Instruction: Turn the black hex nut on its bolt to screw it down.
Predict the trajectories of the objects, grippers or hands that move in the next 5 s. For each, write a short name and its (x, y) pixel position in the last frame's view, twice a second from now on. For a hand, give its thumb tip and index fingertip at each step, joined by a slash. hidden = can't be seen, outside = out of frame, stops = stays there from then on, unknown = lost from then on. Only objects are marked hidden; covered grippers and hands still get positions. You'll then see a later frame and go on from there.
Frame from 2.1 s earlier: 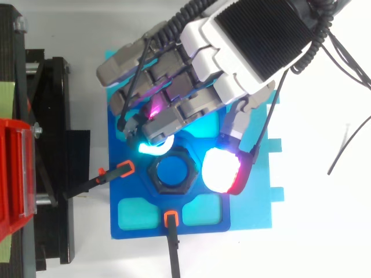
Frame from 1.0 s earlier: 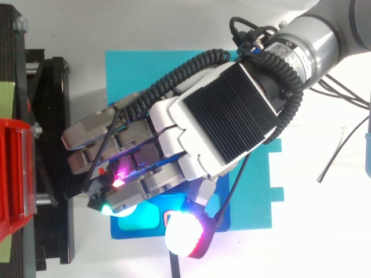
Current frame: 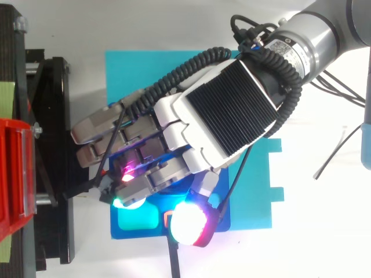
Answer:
five-fingered robot hand: (187, 228)/(128, 203) (192, 215)/(133, 190) (201, 199)/(138, 177) (207, 185)/(141, 164) (209, 183)/(141, 159) (209, 186)/(137, 161) (209, 188)/(132, 165) (216, 202)/(121, 184) (210, 210)/(126, 196) (203, 205)/(134, 194) (203, 199)/(136, 187)

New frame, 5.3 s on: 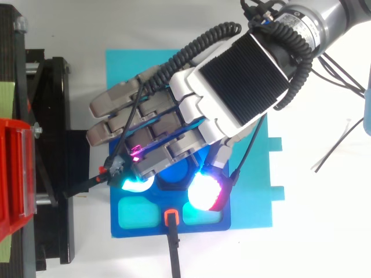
five-fingered robot hand: (202, 195)/(138, 184) (205, 194)/(137, 182) (208, 195)/(136, 182) (213, 196)/(133, 182) (224, 195)/(133, 180) (226, 203)/(133, 185) (223, 211)/(134, 192) (222, 212)/(140, 192) (223, 205)/(140, 185) (223, 199)/(140, 178) (224, 193)/(140, 171)

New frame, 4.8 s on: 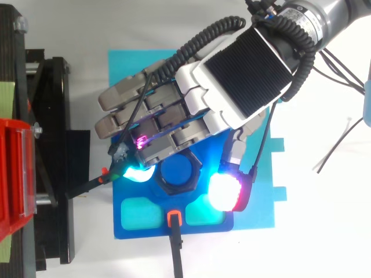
five-fingered robot hand: (223, 196)/(140, 174) (224, 189)/(141, 165) (226, 183)/(143, 157) (226, 189)/(138, 167) (220, 203)/(140, 189) (212, 212)/(140, 201) (208, 214)/(139, 203) (209, 209)/(141, 199) (211, 202)/(142, 195) (210, 197)/(142, 192) (208, 204)/(128, 196)

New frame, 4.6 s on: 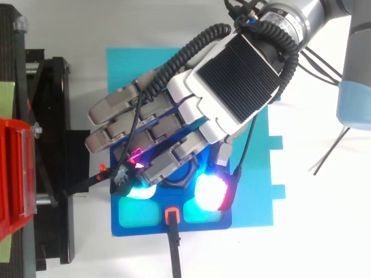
five-fingered robot hand: (209, 196)/(141, 192) (208, 206)/(125, 197) (242, 224)/(131, 201) (347, 180)/(227, 145) (370, 126)/(307, 98) outside outside outside outside outside outside

